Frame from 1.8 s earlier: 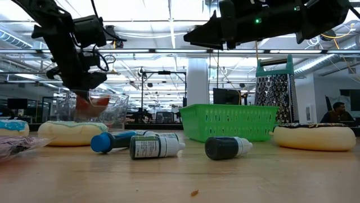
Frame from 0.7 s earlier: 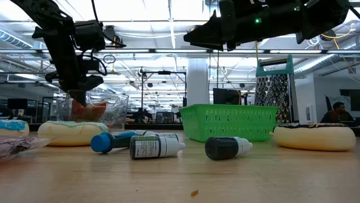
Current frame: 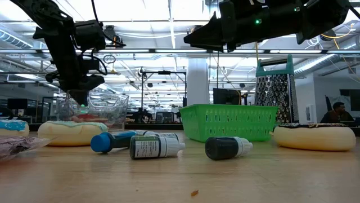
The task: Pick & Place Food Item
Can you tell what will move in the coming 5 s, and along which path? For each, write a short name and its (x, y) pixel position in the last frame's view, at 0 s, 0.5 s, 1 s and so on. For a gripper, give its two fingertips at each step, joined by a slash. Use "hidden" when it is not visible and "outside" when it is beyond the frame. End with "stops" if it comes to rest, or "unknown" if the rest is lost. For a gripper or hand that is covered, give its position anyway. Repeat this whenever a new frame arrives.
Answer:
long red snack packet: (8, 148) (8, 148) (8, 148) (8, 148) (8, 148) (8, 148) (18, 149) (25, 149) (20, 150) (29, 114) (51, 52)
robot's left gripper: (84, 104)/(89, 106) (95, 87)/(100, 89) (113, 45)/(116, 41) (101, 32)/(98, 19) outside outside outside outside outside outside outside
robot's right gripper: (189, 41)/(193, 44) (189, 41)/(193, 44) (189, 41)/(193, 44) (218, 21)/(219, 30) (243, 11)/(239, 24) outside/(248, 10) outside/(249, 6) stops

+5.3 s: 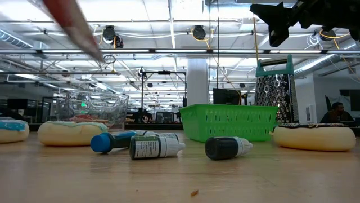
long red snack packet: (65, 15) (112, 8) (105, 27) (84, 62) (71, 83) (75, 98) (82, 109) (87, 116) stops
robot's left gripper: outside outside (99, 5)/(99, 5) (84, 48)/(84, 48) (71, 67)/(71, 67) (74, 74)/(75, 74) (86, 85)/(86, 85) (116, 65)/(117, 65) outside outside outside

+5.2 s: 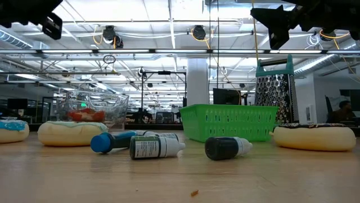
chocolate frosted donut: (314, 137) (314, 137) (314, 137) (314, 137) (314, 137) (315, 137) (328, 130) (320, 109) (252, 82) (184, 55) (188, 83)
robot's left gripper: outside (68, 20)/(66, 19) (68, 36)/(66, 34) (67, 35)/(65, 33) stops
robot's right gripper: outside/(249, 11) outside/(248, 18) (270, 2)/(255, 22) (311, 91)/(306, 95) (302, 111)/(301, 113) (309, 126)/(309, 126) (320, 126)/(319, 127) (324, 76)/(322, 78) (235, 35)/(234, 36) (190, 53)/(190, 54) (202, 89)/(203, 90)

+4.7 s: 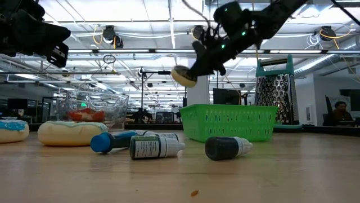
chocolate frosted donut: (184, 76) (191, 88) (198, 100) (202, 108) (202, 108) (201, 108) hidden hidden hidden hidden hidden
robot's left gripper: (68, 32)/(66, 31) (68, 32)/(66, 31) (68, 32)/(66, 31) (68, 32)/(66, 31) (68, 32)/(66, 31) (68, 32)/(66, 31) (68, 32)/(66, 31) (68, 32)/(66, 31) (68, 20)/(66, 19) (66, 7)/(64, 5) (79, 38)/(77, 34)
robot's right gripper: (192, 72)/(192, 73) (205, 94)/(206, 94) (208, 97)/(209, 97) (211, 100)/(211, 100) (209, 99)/(212, 99) (208, 99)/(213, 100) (207, 97)/(214, 97) (210, 30)/(211, 38) (227, 9)/(221, 18) (229, 15)/(223, 25) (229, 16)/(223, 25)

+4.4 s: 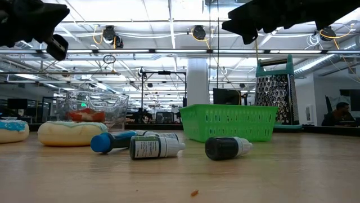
blue frosted donut: (4, 131) (4, 131) (4, 131) (4, 131) (4, 131) (4, 130) (13, 120) (62, 83) (142, 36) (172, 40) (179, 47)
robot's left gripper: (66, 9)/(64, 7) (77, 29)/(76, 26) (68, 11)/outside (1, 101)/outside outside outside outside (76, 83)/(76, 83) (148, 32)/(148, 33) (175, 40)/(175, 40) (181, 43)/(181, 44)
robot's right gripper: (229, 15)/(223, 25) (229, 16)/(223, 25) (228, 23)/(223, 31) (226, 30)/(222, 36) (227, 31)/(223, 37) (227, 31)/(223, 37) (227, 31)/(223, 37) (227, 30)/(223, 37) (210, 24)/(210, 34) (197, 30)/(200, 45) (184, 35)/(187, 48)

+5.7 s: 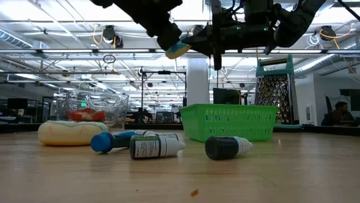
blue frosted donut: (179, 47) (191, 59) (202, 88) hidden hidden hidden hidden hidden hidden hidden hidden
robot's left gripper: (180, 39)/(184, 44) (171, 34)/(177, 33) (166, 51)/(173, 49) (164, 58)/(171, 55) stops
robot's right gripper: (187, 44)/(187, 45) (195, 50)/(196, 51) (209, 81)/(209, 81) (206, 97)/(207, 97) (207, 99)/(209, 100) (207, 103)/(213, 106) (210, 108)/(216, 110) (211, 88)/(216, 91) (208, 95)/(213, 97) (207, 102)/(212, 102) (210, 111)/(215, 109)

